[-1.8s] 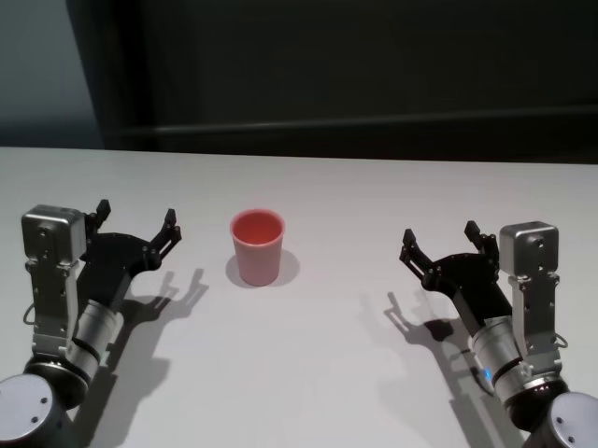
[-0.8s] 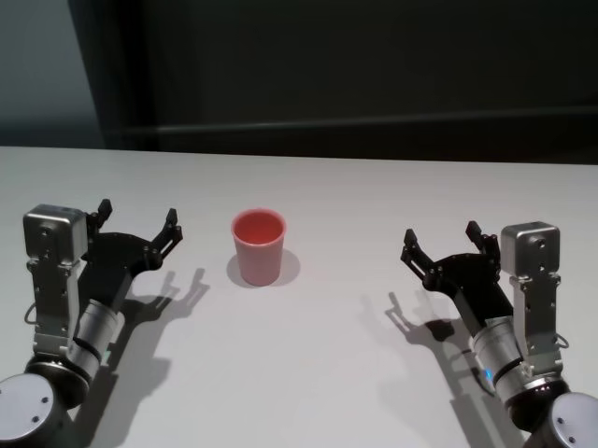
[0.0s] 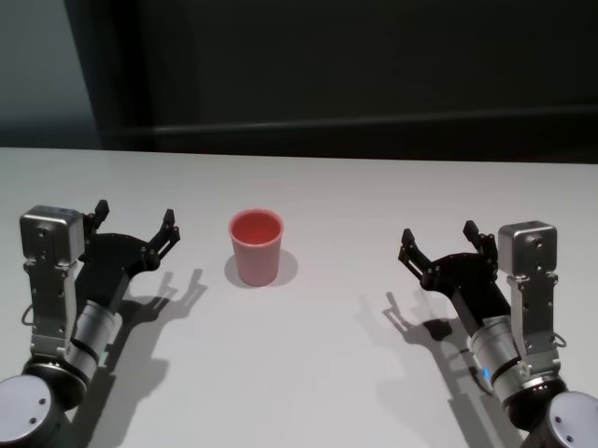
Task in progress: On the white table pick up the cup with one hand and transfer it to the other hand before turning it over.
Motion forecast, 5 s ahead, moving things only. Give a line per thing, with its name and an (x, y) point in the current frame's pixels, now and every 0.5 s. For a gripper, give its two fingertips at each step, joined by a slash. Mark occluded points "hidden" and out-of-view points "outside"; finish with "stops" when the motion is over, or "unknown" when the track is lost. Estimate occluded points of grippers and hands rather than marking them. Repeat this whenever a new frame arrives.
robot's left gripper: (105, 197)/(166, 206) (105, 197)/(166, 206) (104, 196)/(166, 205) (98, 161)/(163, 175) (126, 111)/(190, 146) (185, 98)/(234, 155) (235, 111)/(264, 182) (253, 132)/(265, 204) (254, 157)/(251, 226) (257, 181)/(243, 246) (268, 198)/(246, 258)

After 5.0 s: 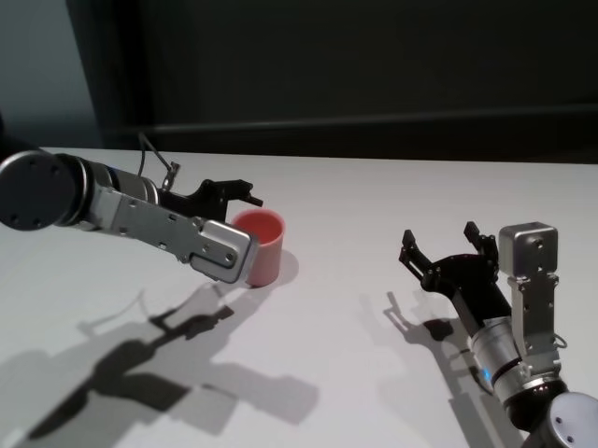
pink plastic cup: (258, 246) (258, 246) (258, 246) (258, 246) (258, 246) (259, 246) (261, 244) (269, 230) (286, 202) (306, 169) (324, 135)
robot's left gripper: (268, 198)/(246, 258) (278, 205)/(251, 262) (273, 209)/(244, 261) (268, 216)/(238, 267) (270, 223)/(242, 272) (272, 231)/(250, 269) (270, 239)/(258, 260) (268, 241)/(265, 248) (284, 218)/(283, 223) (307, 189)/(307, 194) (329, 159)/(330, 164)

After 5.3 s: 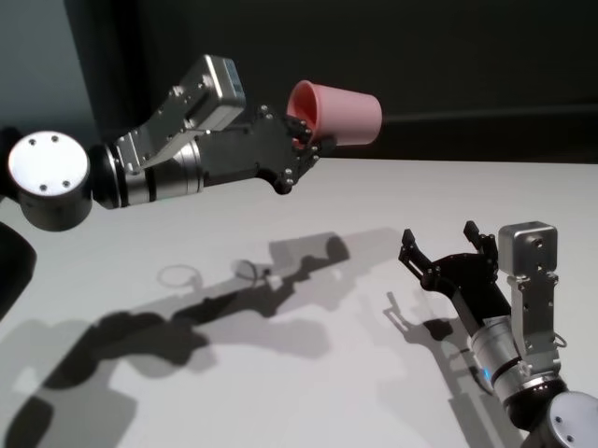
pink plastic cup: (335, 115) (322, 106) (312, 103) (318, 106) (329, 120) stops
robot's left gripper: (333, 136)/(335, 141) (324, 118)/(326, 122) (316, 115)/(318, 119) (317, 118)/(319, 122) (326, 131)/(328, 135) stops
robot's right gripper: (411, 231)/(470, 224) (411, 231)/(470, 224) (411, 231)/(470, 224) (411, 231)/(470, 224) (411, 231)/(470, 224) (411, 231)/(470, 224) (411, 231)/(470, 224) (403, 228)/(460, 222) (388, 217)/(439, 217) (390, 199)/(425, 207) (399, 178)/(417, 193)

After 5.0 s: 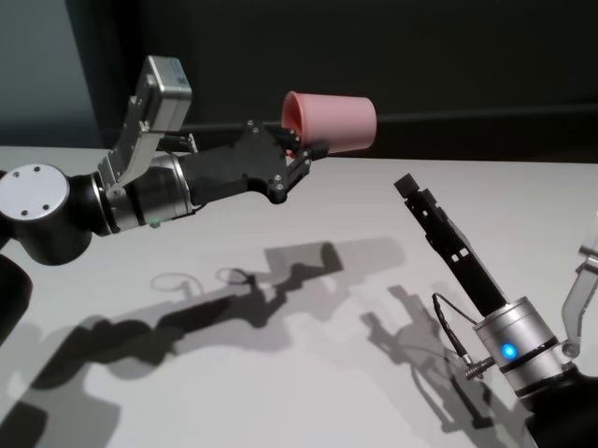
robot's right gripper: (399, 178)/(417, 193) (397, 163)/(401, 183) (384, 154)/(379, 177) (381, 146)/(372, 169) (388, 135)/(381, 160) (386, 125)/(379, 151) (378, 119)/(369, 147) (376, 117)/(366, 145) (375, 116)/(363, 144) (368, 113)/(355, 140) (361, 107)/(348, 135)

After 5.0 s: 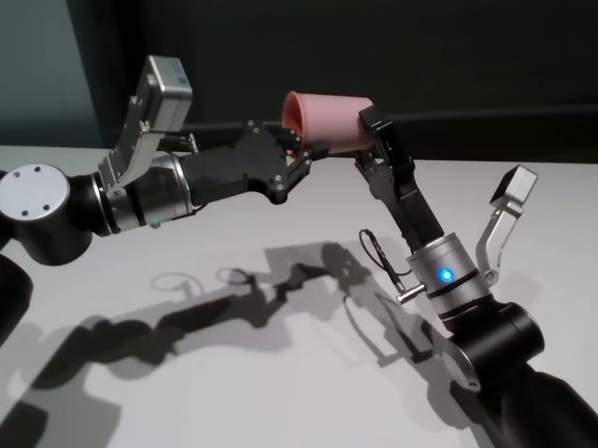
robot's left gripper: (328, 134)/(330, 139) (328, 134)/(330, 139) (328, 134)/(330, 139) (328, 134)/(330, 139) (328, 134)/(330, 138) (328, 134)/(330, 138) (328, 134)/(330, 138) (328, 132)/(332, 140) (330, 123)/(342, 147) (329, 111)/(351, 157) (319, 116)/(346, 171)
robot's right gripper: (361, 107)/(348, 135) (354, 102)/(341, 130) (350, 101)/(337, 129) (351, 101)/(337, 128) (351, 100)/(338, 124) stops

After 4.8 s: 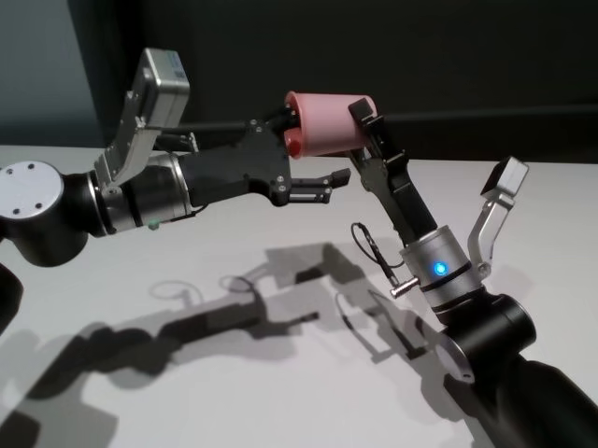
robot's left gripper: (323, 113)/(349, 166) (316, 121)/(344, 174) (317, 121)/(345, 174) (316, 128)/(342, 182) (283, 148)/(311, 199) (222, 144)/(260, 189) (192, 140)/(240, 176) (182, 153)/(234, 181) (164, 173)/(219, 191) (155, 191)/(209, 203) (157, 199)/(210, 209)

